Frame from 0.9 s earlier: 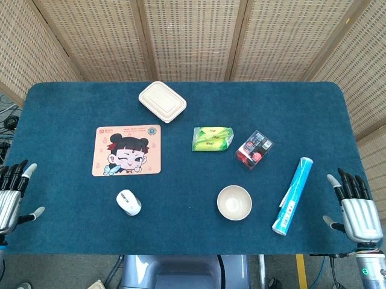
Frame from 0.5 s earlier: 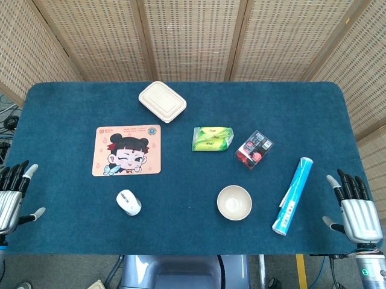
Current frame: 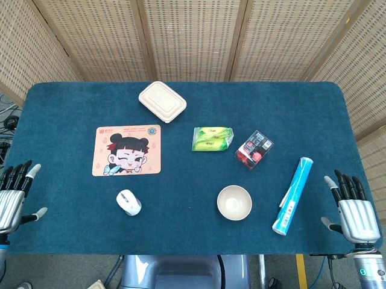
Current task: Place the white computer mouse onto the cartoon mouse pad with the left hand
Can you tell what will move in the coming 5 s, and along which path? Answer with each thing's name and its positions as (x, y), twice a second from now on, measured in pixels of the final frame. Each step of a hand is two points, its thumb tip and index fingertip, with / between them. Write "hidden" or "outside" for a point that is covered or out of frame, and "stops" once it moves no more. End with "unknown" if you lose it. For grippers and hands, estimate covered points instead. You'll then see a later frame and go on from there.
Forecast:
white computer mouse: (128, 202) (128, 202) (128, 202) (128, 202) (128, 202) (128, 202) (128, 203) (127, 198) (122, 180) (122, 162) (123, 157)
left robot hand: (46, 208)/(40, 165) (62, 208)/(66, 166) (91, 213)/(108, 178) (108, 212)/(127, 184) (116, 211)/(134, 188) (119, 212)/(138, 191) (120, 213)/(139, 193) (120, 207)/(138, 188) (115, 189)/(131, 171) (115, 172)/(131, 153) (117, 167)/(133, 149)
right robot hand: (321, 218)/(325, 176) (322, 218)/(326, 176) (324, 217)/(328, 176) (325, 216)/(330, 175) (326, 216)/(332, 175) (327, 215)/(334, 174) (327, 215)/(334, 174) (328, 214)/(335, 173) (328, 215)/(335, 174) (330, 214)/(336, 173) (331, 214)/(338, 173)

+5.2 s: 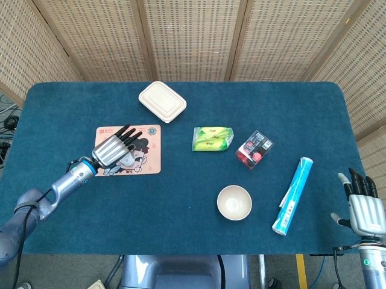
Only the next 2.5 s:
white computer mouse: (124, 155) (125, 152) (128, 149) (130, 146) stops
left robot hand: (118, 165)/(134, 147) (119, 162)/(135, 145) (119, 161)/(140, 140) (119, 164)/(143, 137) (112, 183)/(127, 151) (80, 206)/(84, 166)

